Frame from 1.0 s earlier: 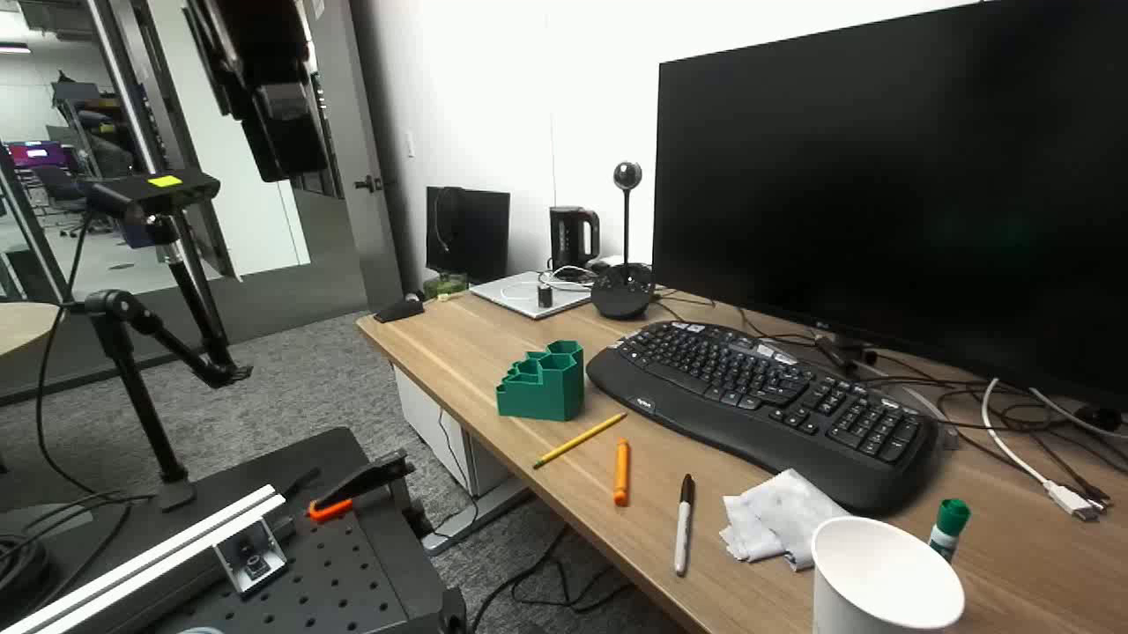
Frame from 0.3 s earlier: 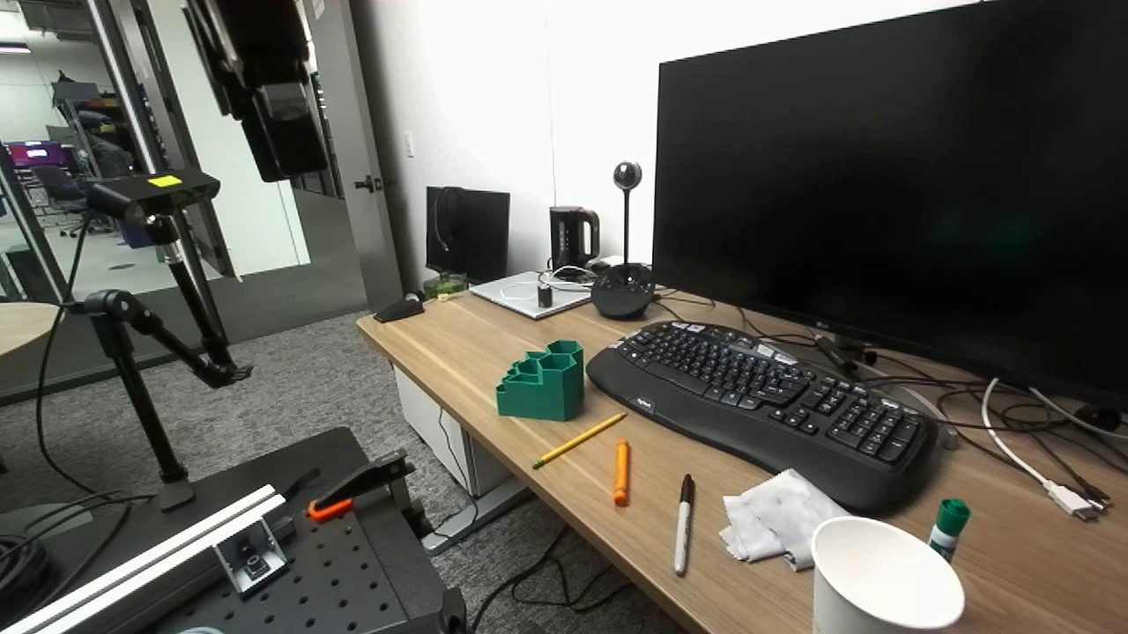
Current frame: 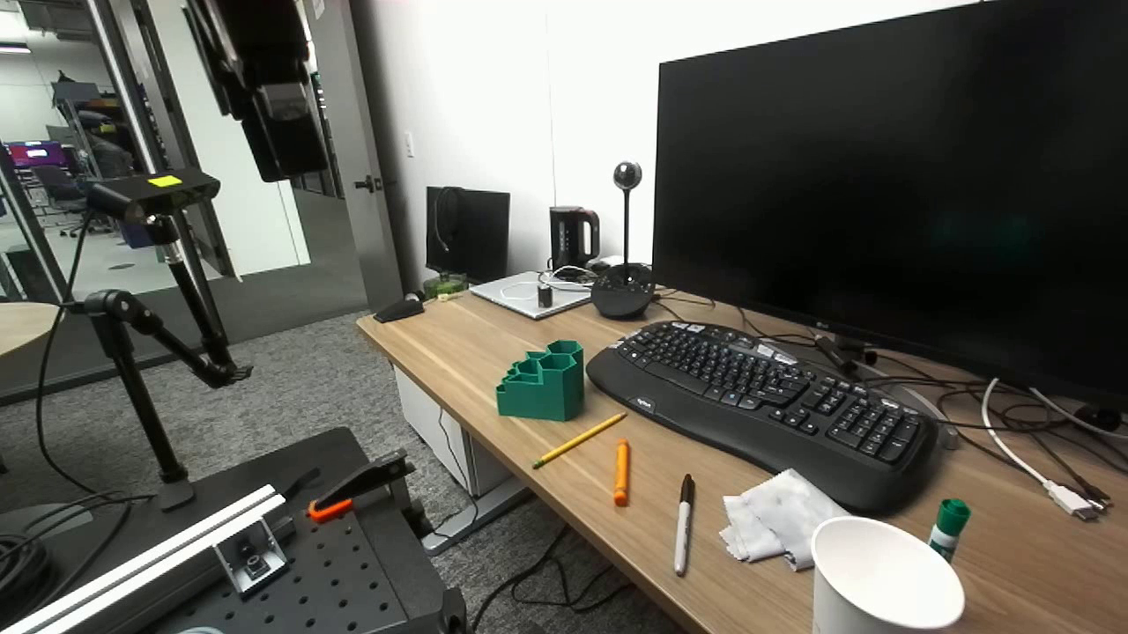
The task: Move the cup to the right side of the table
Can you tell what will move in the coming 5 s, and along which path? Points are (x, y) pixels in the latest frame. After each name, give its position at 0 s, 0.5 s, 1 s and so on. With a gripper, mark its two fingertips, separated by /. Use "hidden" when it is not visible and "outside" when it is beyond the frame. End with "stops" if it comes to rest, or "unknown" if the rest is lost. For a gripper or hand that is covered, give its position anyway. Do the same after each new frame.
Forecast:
white paper cup: (885, 599) (885, 599) (885, 599) (885, 599) (885, 599) (886, 599) (896, 603) (907, 608) (915, 611) hidden hidden
gripper: (305, 170)/(284, 179) (307, 172)/(285, 181) (515, 200)/(454, 201) (752, 343)/(651, 307) (862, 438)/(767, 379) (884, 525)/(796, 457) (862, 579)/(800, 518) (824, 576)/(809, 559) (911, 585)/(907, 581) outside outside

